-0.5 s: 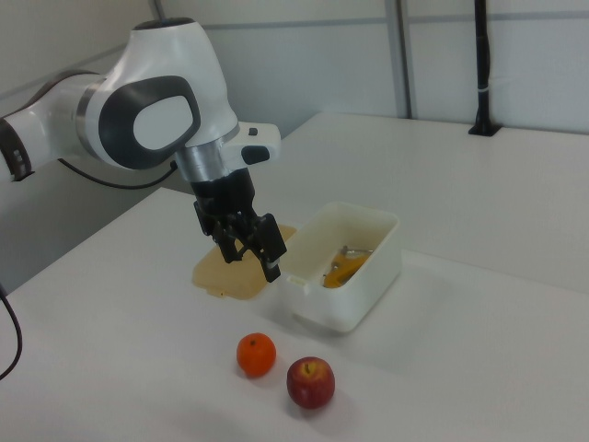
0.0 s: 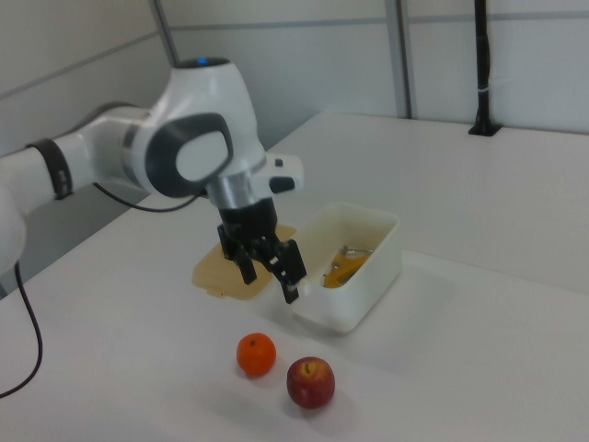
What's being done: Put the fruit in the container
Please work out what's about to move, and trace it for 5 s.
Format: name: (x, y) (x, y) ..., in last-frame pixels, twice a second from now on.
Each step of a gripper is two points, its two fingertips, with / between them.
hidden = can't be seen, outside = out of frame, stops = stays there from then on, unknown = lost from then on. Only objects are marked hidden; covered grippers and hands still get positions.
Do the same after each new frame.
red apple: (311, 382) (311, 377) (312, 372) (317, 354) (327, 327) (336, 299) (341, 287) stops
orange: (256, 354) (256, 354) (256, 354) (256, 354) (256, 354) (256, 354) (256, 346) (257, 333) (261, 317) (287, 279) (308, 251)
gripper: (293, 300)/(254, 282) (327, 372)/(289, 356) (332, 394)/(298, 379) (344, 304)/(309, 294) (351, 242)/(317, 237) (331, 259)/(294, 254) (269, 330)/(231, 325) (276, 360)/(243, 355) (279, 315)/(247, 312) (314, 240)/(284, 237) (328, 241)/(294, 233)

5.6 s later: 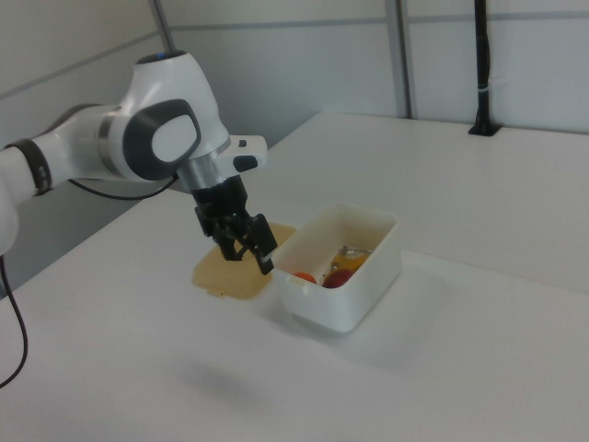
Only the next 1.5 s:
gripper: (269, 270)/(235, 258) (260, 288)/(225, 272) (263, 283)/(227, 266) (264, 279)/(228, 262)

